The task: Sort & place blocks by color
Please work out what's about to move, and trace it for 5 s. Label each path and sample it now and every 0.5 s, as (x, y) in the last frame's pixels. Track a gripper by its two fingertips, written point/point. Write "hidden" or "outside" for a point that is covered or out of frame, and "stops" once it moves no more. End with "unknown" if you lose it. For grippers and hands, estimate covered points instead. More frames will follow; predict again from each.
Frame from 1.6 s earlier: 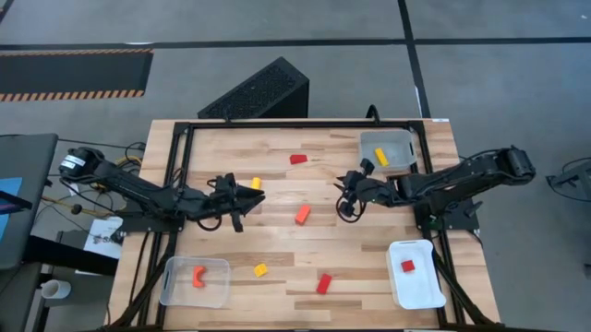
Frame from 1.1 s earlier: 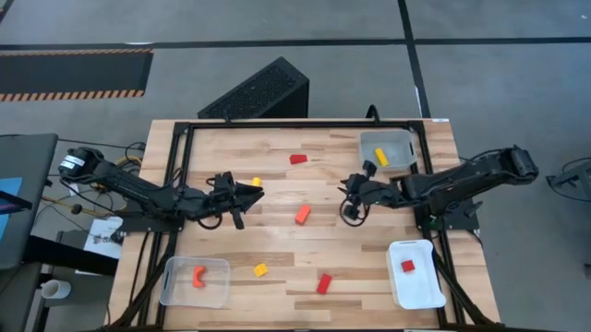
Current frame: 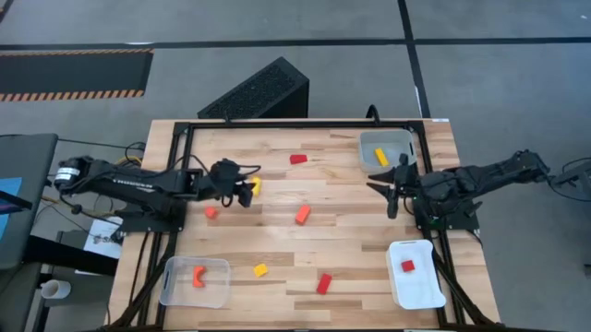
robot's left gripper: (247, 178)/(255, 184) (222, 187)/(230, 194) (212, 192)/(222, 202) (205, 196)/(217, 208) (203, 198)/(215, 208) (202, 196)/(217, 208) (200, 201)/(215, 216) (204, 203)/(219, 216) (203, 207)/(218, 219) (209, 212)/(213, 215) (217, 218)/(221, 222)

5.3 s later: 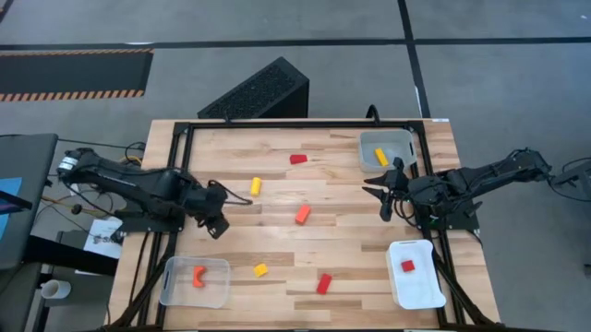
robot's left gripper: (220, 219)/(224, 223) (203, 254)/(206, 259) (204, 274)/(206, 280) (210, 277)/(212, 283) (210, 275)/(213, 282) (216, 273)/(221, 285) (233, 217)/(237, 228) (248, 202)/(251, 211) (258, 197)/(260, 205) stops

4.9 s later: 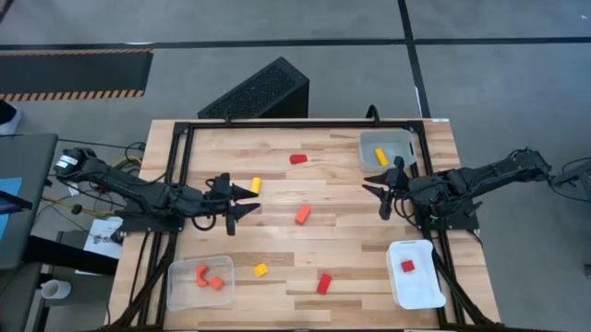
robot's left gripper: (258, 195)/(260, 203) (257, 190)/(259, 197) (255, 187)/(258, 195) (250, 179)/(255, 187) stops
robot's right gripper: (362, 186)/(364, 179) (359, 187)/(362, 180) (344, 187)/(347, 181) (339, 188)/(342, 181) (335, 186)/(338, 180) (333, 183)/(336, 177) (333, 184)/(336, 178) stops

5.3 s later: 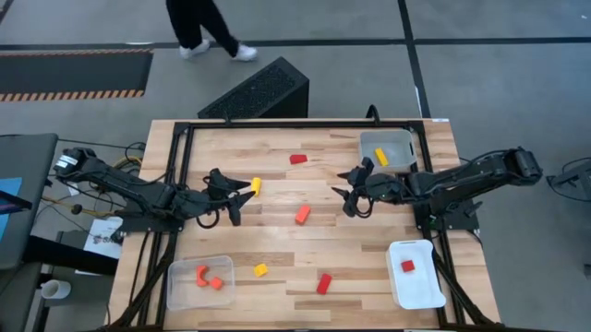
robot's right gripper: (332, 189)/(337, 176) (332, 190)/(338, 177) (329, 195)/(334, 183) (316, 203)/(320, 189) (305, 195)/(310, 181) (307, 163)/(311, 149) (295, 165)/(297, 151) (295, 160)/(297, 146) (303, 166)/(304, 152) (307, 177)/(309, 162) (322, 217)/(322, 200)

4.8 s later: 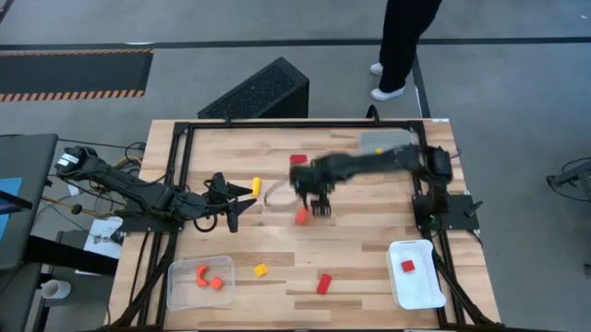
long red block: (324, 284) (324, 284) (324, 284) (324, 284) (324, 284) hidden hidden (396, 252) hidden hidden hidden
robot's right gripper: (318, 202)/(318, 186) (324, 246)/(324, 228) (327, 275)/(318, 258) (333, 289)/(320, 275) (331, 286)/(318, 272) (331, 279)/(325, 272) (356, 253)/(354, 246) (392, 258)/(392, 250) (414, 269)/(417, 262) (410, 287)/(412, 280) (412, 289)/(415, 279)

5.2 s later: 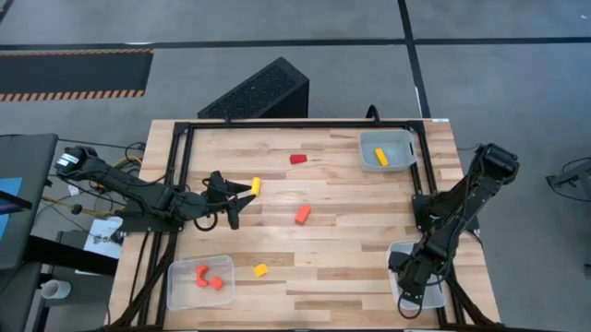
yellow cylinder block: (256, 186) (256, 186) (256, 186) (256, 186) (256, 186) (256, 186) (256, 187) (256, 187) (276, 196) (298, 207) (305, 216)
robot's left gripper: (252, 188)/(256, 195) (252, 187)/(255, 194) (251, 186)/(255, 193) (252, 185)/(257, 192) (257, 181)/(262, 187) (250, 171)/(258, 177) (248, 182)/(260, 188) (250, 188)/(261, 194) (263, 186)/(266, 190) (299, 207)/(299, 214) (308, 214)/(309, 221)
robot's right gripper: (412, 291)/(416, 277) (415, 284)/(418, 271) (360, 257)/(358, 244) (324, 230)/(323, 219) (324, 215)/(324, 206) (323, 204)/(324, 196) (322, 203)/(323, 195) (322, 205)/(323, 196) (323, 206)/(323, 198) (323, 214)/(321, 203) (322, 221)/(317, 198)

